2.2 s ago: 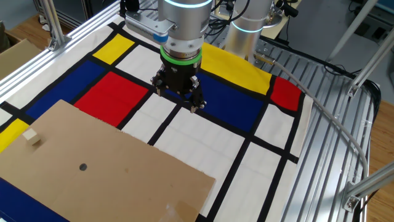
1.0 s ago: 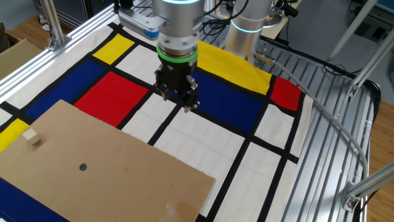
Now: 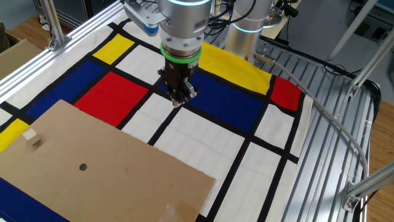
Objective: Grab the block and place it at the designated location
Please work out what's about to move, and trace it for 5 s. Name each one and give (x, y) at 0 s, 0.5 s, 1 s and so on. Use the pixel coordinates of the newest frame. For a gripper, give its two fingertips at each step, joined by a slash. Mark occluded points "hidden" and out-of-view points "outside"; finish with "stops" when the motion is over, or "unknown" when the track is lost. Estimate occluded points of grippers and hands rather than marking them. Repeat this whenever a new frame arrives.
gripper: (177, 105)/(177, 105) (177, 104)/(177, 104) (171, 108)/(171, 108) (149, 119)/(149, 119) (112, 130)/(112, 130) (75, 133)/(75, 133) (46, 132)/(46, 132) (36, 132)/(36, 132) stops

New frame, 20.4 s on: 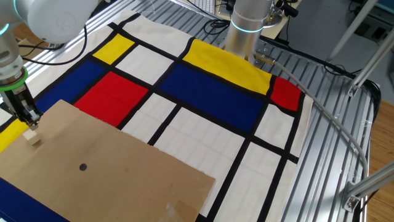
gripper: (35, 128)/(35, 128) (33, 129)/(33, 129) (35, 128)/(35, 128) (36, 131)/(31, 126) (40, 134)/(28, 123) (40, 135)/(28, 124) (42, 136)/(29, 125) (42, 137)/(30, 126) (43, 138)/(31, 127) stops

